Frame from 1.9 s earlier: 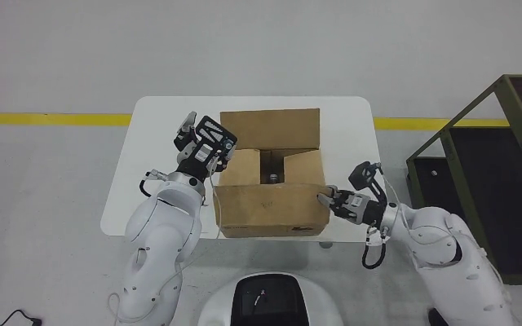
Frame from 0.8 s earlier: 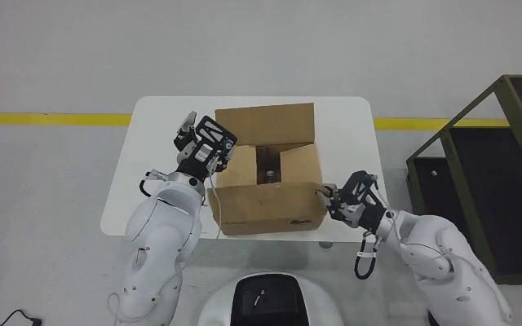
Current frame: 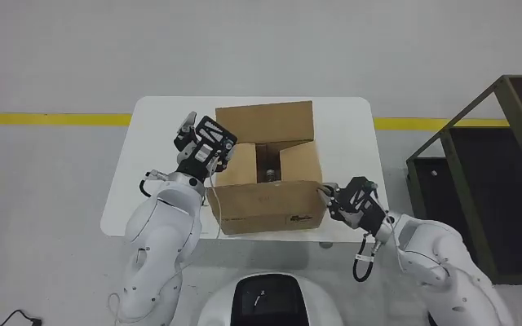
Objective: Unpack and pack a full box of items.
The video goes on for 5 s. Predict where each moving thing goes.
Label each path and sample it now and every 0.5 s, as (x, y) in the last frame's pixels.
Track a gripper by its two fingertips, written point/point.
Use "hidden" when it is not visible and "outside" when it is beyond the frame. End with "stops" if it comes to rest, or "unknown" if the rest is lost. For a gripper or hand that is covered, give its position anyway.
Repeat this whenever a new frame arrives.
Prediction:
robot's right gripper: (316, 190)/(316, 189) (317, 196)/(317, 196) (316, 201)/(316, 200) stops

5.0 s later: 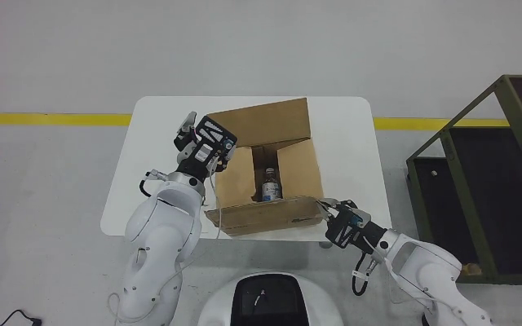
brown cardboard box: (266, 177) (268, 176) (269, 180) (269, 184) stops
robot's right gripper: (316, 201)/(316, 201) (321, 205)/(321, 205) (313, 236)/(327, 214) (318, 260)/(327, 238) (319, 266)/(327, 245) (320, 268)/(334, 240) (365, 272)/(411, 246) (398, 257)/(398, 257) stops

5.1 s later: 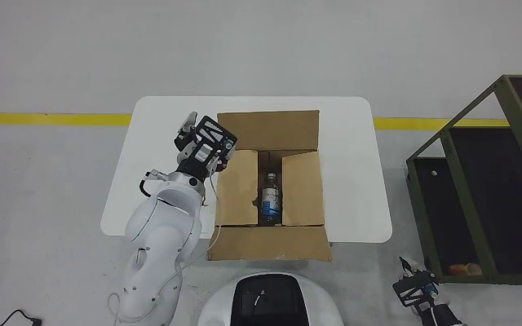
robot's left gripper: (187, 113)/(236, 148) (212, 125)/(218, 129) (197, 116)/(230, 140) (186, 113)/(236, 149) (186, 113)/(236, 149) (186, 113)/(236, 149) (195, 112)/(245, 148) (230, 137)/(263, 177) (229, 152)/(259, 190) (245, 162)/(273, 201) (238, 160)/(264, 196)
robot's right gripper: (398, 257)/(398, 257) (398, 257)/(398, 257) (387, 262)/(409, 252) (377, 262)/(432, 240) (401, 204)/(442, 195) (417, 186)/(417, 186) (392, 175)/(392, 175) (382, 174)/(383, 174) (386, 176)/(387, 176) (385, 179)/(385, 179) (386, 181)/(386, 180)

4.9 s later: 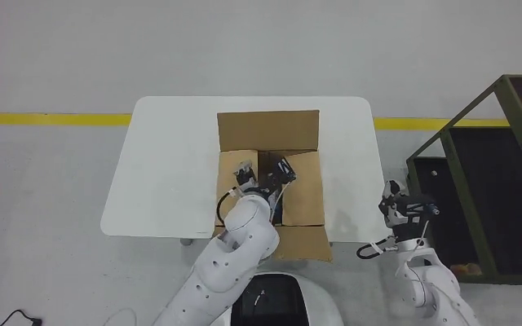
robot's left gripper: (241, 161)/(266, 197) (234, 160)/(258, 190) (244, 164)/(245, 164) (243, 155)/(244, 155) (244, 154)/(245, 155) (243, 154)/(243, 154) (242, 147)/(243, 148) (234, 148)/(235, 148) (229, 148)/(230, 148) (228, 148)/(229, 148) (227, 152)/(227, 152)

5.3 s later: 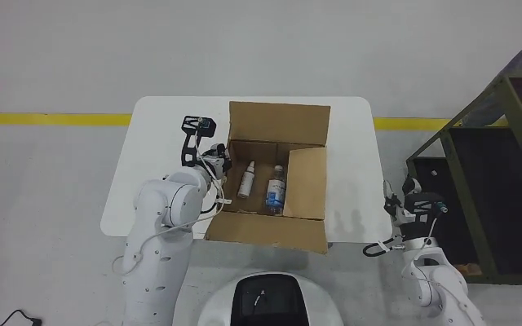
robot's left gripper: (227, 152)/(227, 152) (227, 152)/(227, 152) (227, 152)/(227, 152) (227, 152)/(227, 152) (224, 150)/(225, 150) (224, 150)/(225, 150) (226, 150)/(227, 150) (195, 150)/(234, 154) (165, 151)/(216, 159) (162, 156)/(212, 163) (165, 159)/(212, 167)
robot's right gripper: (381, 182)/(409, 180) (370, 187)/(422, 183) stops

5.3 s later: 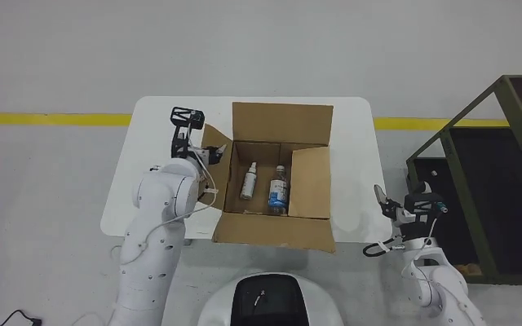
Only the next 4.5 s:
brown cardboard box: (274, 177) (274, 177) (274, 177) (274, 177) (274, 177) (276, 177) (280, 178) (282, 178) (284, 178) (287, 178)
robot's left gripper: (180, 140)/(229, 149) (238, 134)/(285, 154) (258, 142)/(303, 169) (265, 148)/(310, 174) (289, 166)/(329, 187) (284, 172)/(321, 186) (294, 177)/(328, 183) (288, 174)/(324, 182) (289, 183)/(324, 188) (298, 179)/(332, 181)
robot's right gripper: (370, 187)/(422, 183) (370, 187)/(422, 183) (371, 186)/(423, 182) (369, 183)/(421, 180) (378, 184)/(431, 183) (374, 186)/(427, 184) (361, 195)/(411, 190) (347, 196)/(395, 189) (351, 190)/(383, 187) (351, 184)/(351, 184)

